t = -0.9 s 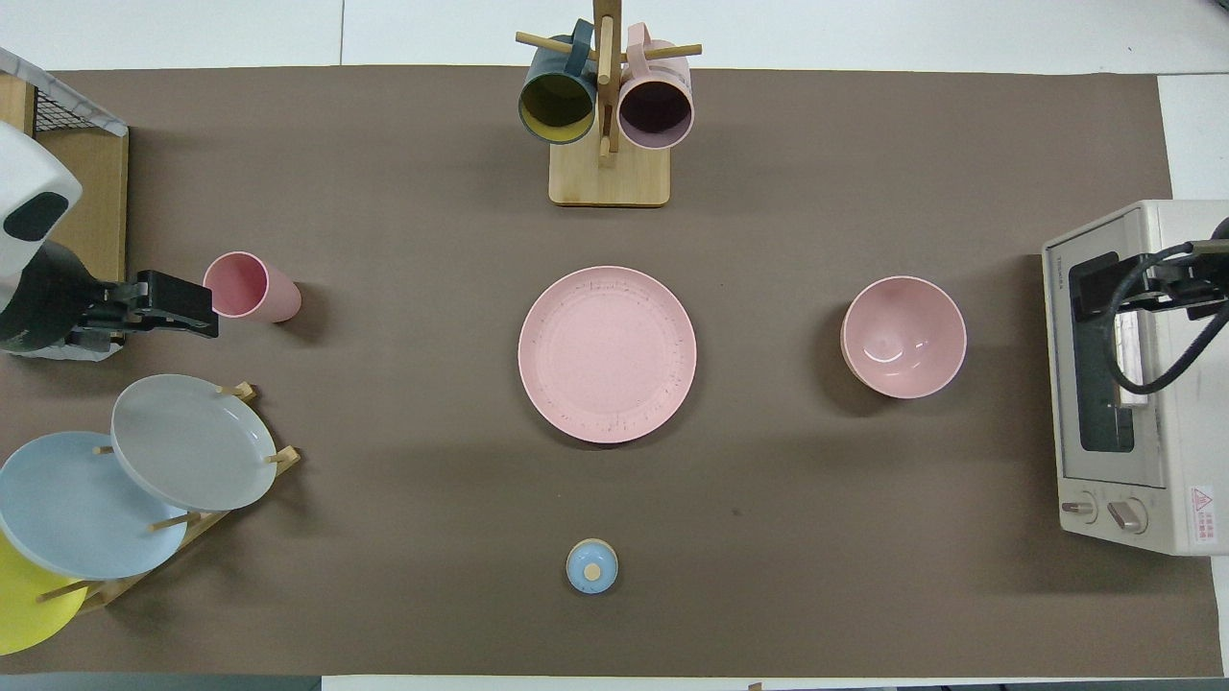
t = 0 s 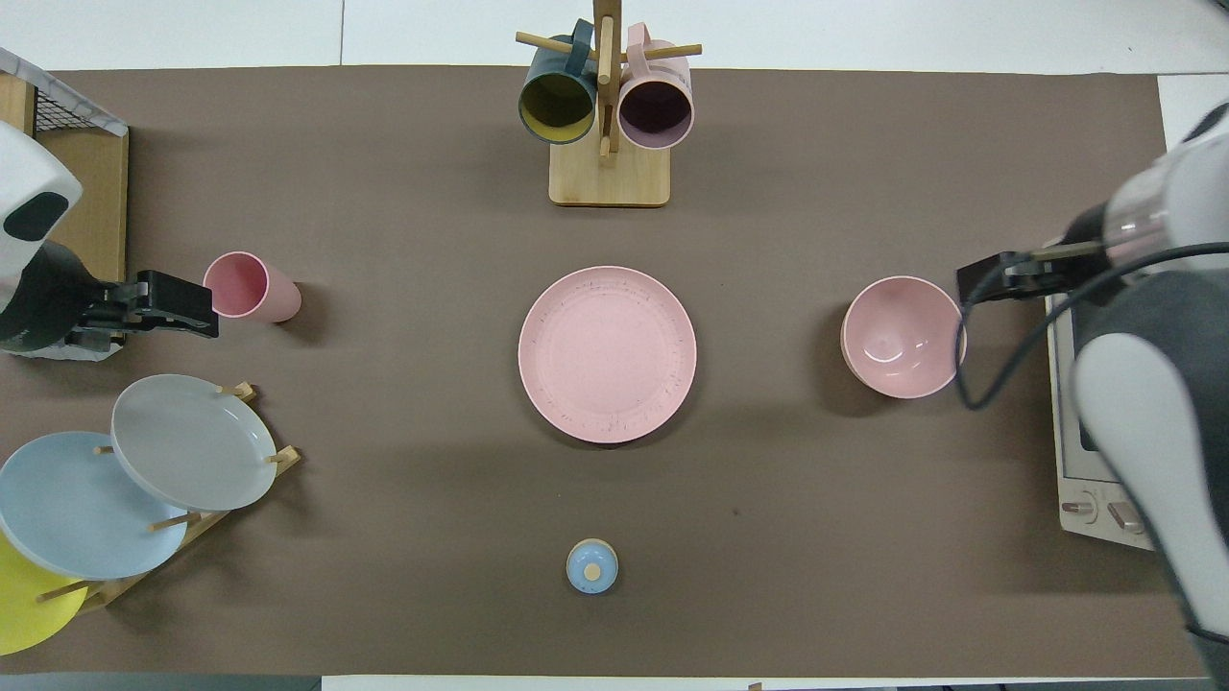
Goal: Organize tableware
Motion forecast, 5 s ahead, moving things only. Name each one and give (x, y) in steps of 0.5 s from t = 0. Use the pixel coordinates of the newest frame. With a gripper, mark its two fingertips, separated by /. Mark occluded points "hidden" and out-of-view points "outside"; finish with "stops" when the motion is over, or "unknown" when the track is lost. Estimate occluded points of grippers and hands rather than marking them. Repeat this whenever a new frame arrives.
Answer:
pink bowl: (903, 338) (903, 338) (903, 338) (903, 338) hidden (611, 353) (603, 361) stops
robot's left gripper: (205, 322)/(103, 336) (205, 322)/(103, 336) (209, 323)/(107, 336) (207, 322)/(105, 336) (205, 320)/(103, 334) (217, 294)/(123, 311) (287, 274)/(210, 289) (301, 278)/(228, 292) (307, 281)/(236, 295) (298, 290)/(258, 297) (263, 289)/(259, 290)
robot's right gripper: (1067, 284)/(969, 293) (898, 328)/(823, 334) (888, 348)/(824, 352) (851, 348)/(844, 349) (713, 336)/(709, 337) (558, 350)/(554, 350) (551, 352)/(547, 351) (607, 339)/(547, 333) (845, 265)/(745, 264) (1042, 273)/(934, 269) (1156, 334)/(1053, 326)

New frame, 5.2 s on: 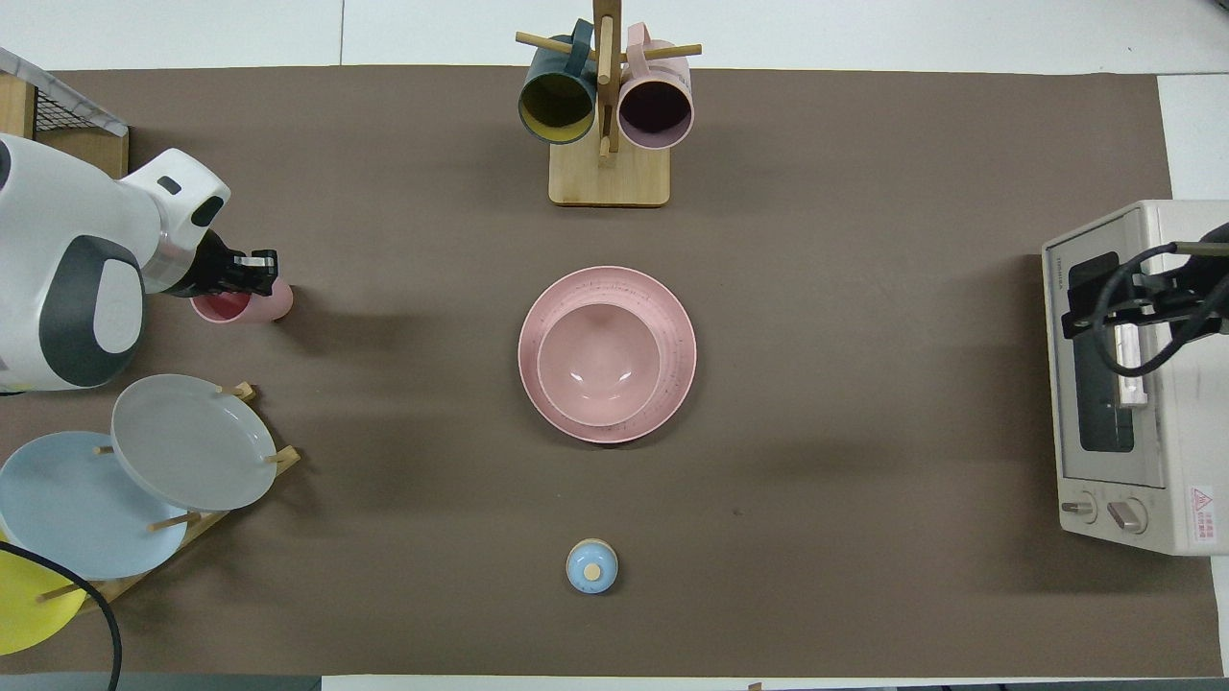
pink cup: (242, 292) (296, 282) hidden hidden hidden hidden hidden (599, 361) stops
robot's left gripper: (256, 277)/(252, 278) (331, 262)/(326, 264) (584, 322)/(580, 324) (617, 332)/(612, 334) (624, 345)/(620, 347) (624, 347)/(620, 349) (634, 312)/(578, 341) (328, 241)/(232, 273) (211, 308)/(109, 323) (206, 331)/(101, 344) (194, 333)/(88, 347)
robot's right gripper: (1188, 325)/(1085, 321) (1204, 295)/(1100, 295) (1209, 299)/(1106, 299) (1210, 298)/(1107, 301) (1209, 297)/(1107, 303) (1210, 297)/(1108, 303) (1209, 296)/(1106, 303) (1197, 294)/(1094, 303) (1196, 294)/(1093, 303) (1204, 307)/(1101, 316) (1204, 307)/(1100, 316)

